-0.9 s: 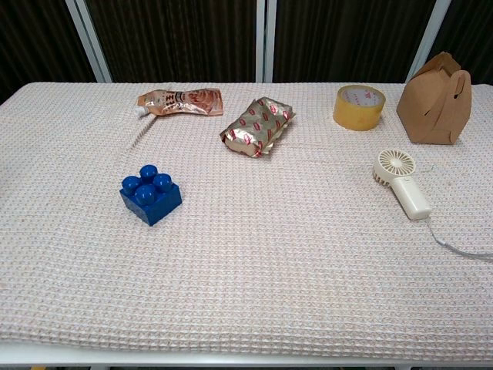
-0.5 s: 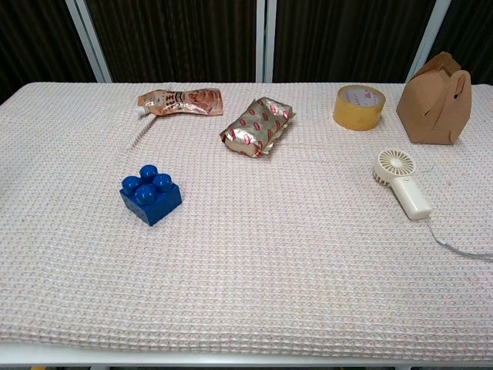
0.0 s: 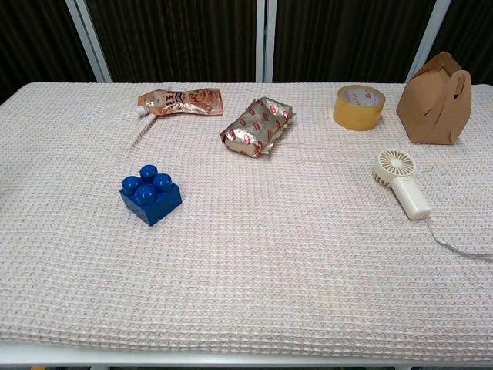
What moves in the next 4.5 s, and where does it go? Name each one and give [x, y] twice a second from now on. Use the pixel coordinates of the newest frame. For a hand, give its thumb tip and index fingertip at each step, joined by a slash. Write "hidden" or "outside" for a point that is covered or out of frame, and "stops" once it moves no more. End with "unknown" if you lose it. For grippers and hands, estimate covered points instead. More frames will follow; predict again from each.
robot hand: outside outside [491, 230]/[463, 168] [487, 232]/[439, 172] [474, 232]/[415, 174] [465, 233]/[407, 175] [461, 238]/[404, 177] outside outside outside

